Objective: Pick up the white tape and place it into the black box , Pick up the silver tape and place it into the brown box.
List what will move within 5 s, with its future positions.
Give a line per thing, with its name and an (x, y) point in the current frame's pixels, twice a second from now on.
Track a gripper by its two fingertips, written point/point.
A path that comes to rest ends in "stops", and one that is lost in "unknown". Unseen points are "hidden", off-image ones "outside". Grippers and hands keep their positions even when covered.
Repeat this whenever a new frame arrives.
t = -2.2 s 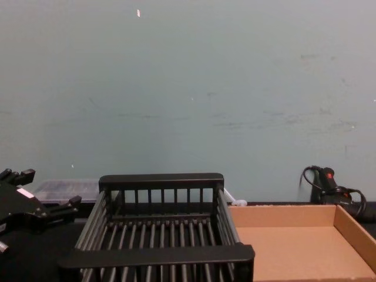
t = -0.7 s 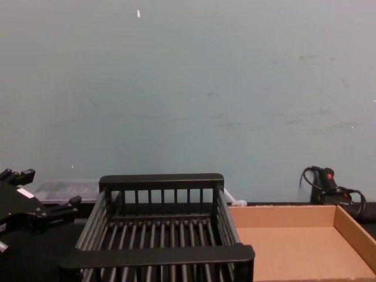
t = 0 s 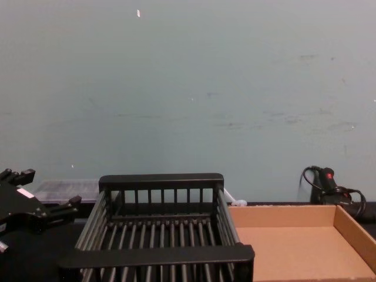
silver tape roll: hidden hidden (375, 264) (368, 251) (353, 237) (345, 239) (341, 254) (340, 262) stops
right gripper: outside outside outside (371, 233)/(375, 229) (359, 227)/(364, 223) (348, 222)/(357, 218) (344, 222)/(361, 216) (335, 225)/(370, 214) (334, 222)/(375, 210) (339, 240)/(375, 227) (346, 264)/(375, 249)

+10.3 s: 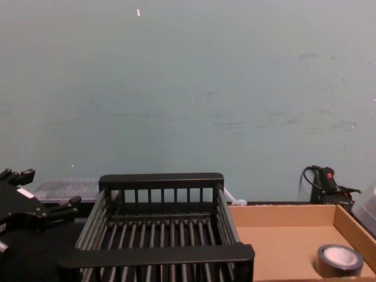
white tape roll: hidden hidden hidden hidden hidden hidden hidden (342, 268) (310, 236) (268, 208) (231, 200)
right gripper: outside outside outside outside outside outside outside (354, 247)/(360, 241) (320, 215)/(326, 209) (277, 189)/(283, 183) (241, 182)/(247, 176)

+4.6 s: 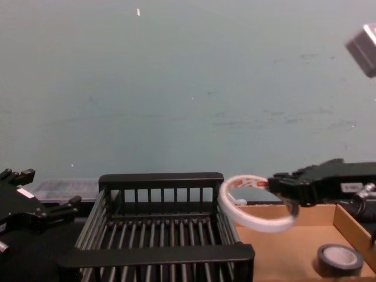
white tape roll: (258, 203) (224, 199) (200, 195) (194, 194) (193, 221) (192, 259) stops
right gripper: (269, 184)/(274, 179) (234, 181)/(241, 175) (211, 177)/(217, 172) (205, 175)/(212, 170) (202, 177)/(215, 168) (194, 182)/(221, 165) (204, 176)/(241, 155) (248, 175)/(288, 153) (288, 205)/(333, 181) (301, 216)/(348, 193) (304, 214)/(350, 192)

